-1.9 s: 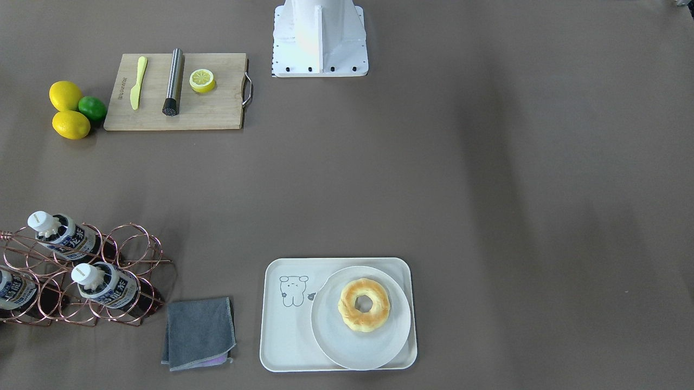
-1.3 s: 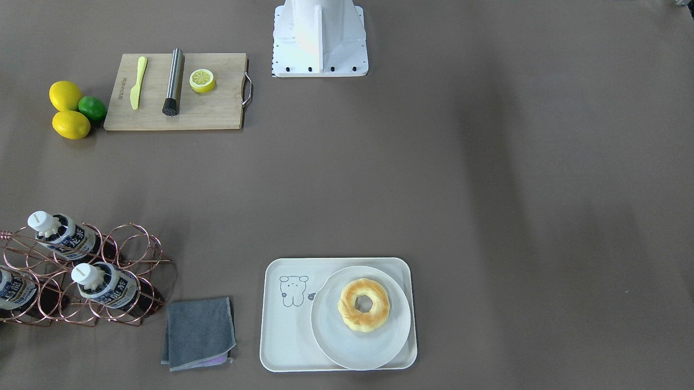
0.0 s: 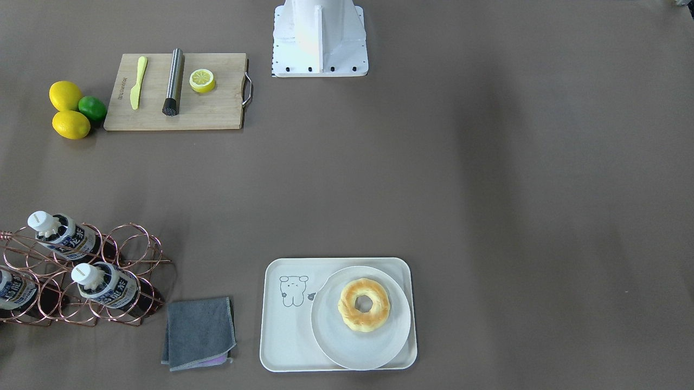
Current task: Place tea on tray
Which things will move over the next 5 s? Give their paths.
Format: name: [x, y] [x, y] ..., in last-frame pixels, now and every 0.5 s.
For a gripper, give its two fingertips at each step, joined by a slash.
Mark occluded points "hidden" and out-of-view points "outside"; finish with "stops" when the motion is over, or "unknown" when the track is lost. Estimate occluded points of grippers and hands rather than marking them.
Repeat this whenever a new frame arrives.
tea bottle with white cap: [76, 239] [76, 239] [76, 239] [76, 239] [76, 239] [76, 239] [76, 239] [76, 239] [63, 233] [45, 225] [55, 190]
robot's right gripper: outside outside [17, 166]/outside [67, 208]/[12, 215] [70, 218]/[19, 221] [74, 220]/[35, 222] [76, 220]/[42, 223] [68, 220]/[50, 221] [48, 217]/[30, 219] outside [33, 141]/[11, 142]

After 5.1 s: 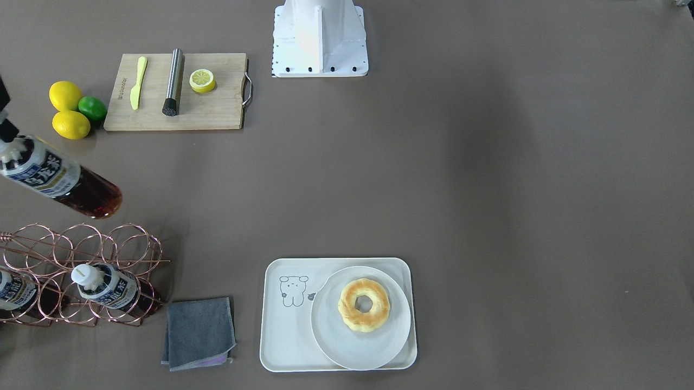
tea bottle with white cap: [62, 178] [153, 166] [244, 155] [331, 144] [332, 145] [335, 145] stops
robot's left gripper: outside outside outside outside outside outside outside/[658, 117] [582, 136]/[540, 123] [457, 129]/[413, 123] [379, 107]/[335, 104] [364, 113]/[321, 112]
robot's right gripper: [73, 135]/[52, 136] [248, 120]/[230, 118] [328, 109]/[312, 108] [342, 114]/[327, 113] [342, 115]/[327, 113] [355, 112]/[312, 108] [308, 121]/[261, 118] [203, 149]/[155, 153] [78, 155]/[29, 165] outside outside

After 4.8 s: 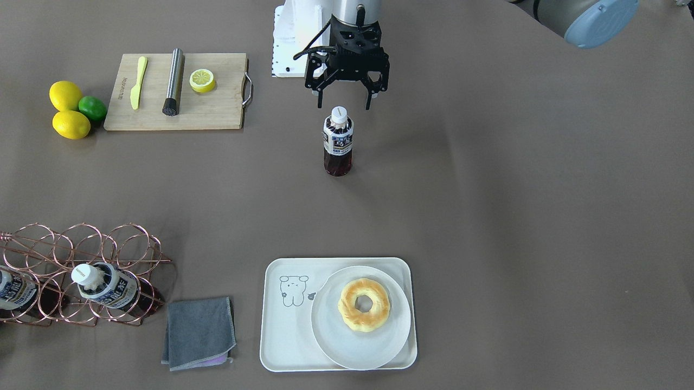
tea bottle with white cap: [338, 145] [338, 145] [338, 145] [338, 145] [338, 145] [338, 145] [338, 144] [328, 138] [312, 180] [296, 222] [281, 263]
robot's left gripper: [364, 109]/[321, 107] [364, 120]/[323, 119] [354, 116]/[318, 115] [345, 116]/[323, 116] [347, 119]/[327, 118] [352, 123]/[331, 123] [349, 124]/[333, 124] [339, 117]/[323, 117] [311, 146]/[293, 147] [286, 216]/[266, 219] [279, 272]/[259, 275]

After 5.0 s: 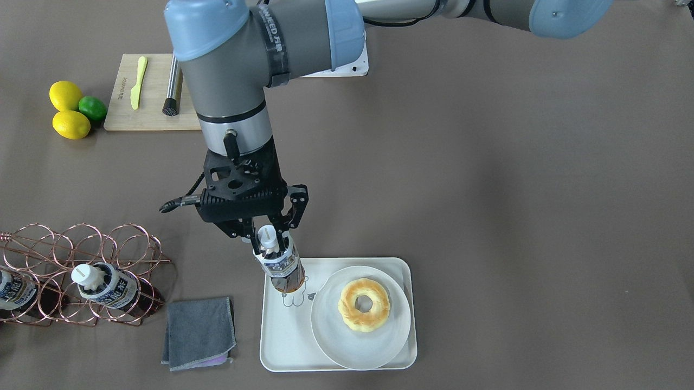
tea bottle with white cap: [281, 262] [282, 277] [283, 292] [284, 302] stops
robot's left gripper: [279, 270]/[259, 273] [282, 288]/[263, 290] [280, 287]/[257, 288] [295, 277]/[237, 279] [389, 227]/[333, 226] [539, 183]/[484, 177] [650, 150]/[602, 150] outside/[686, 123] outside stops

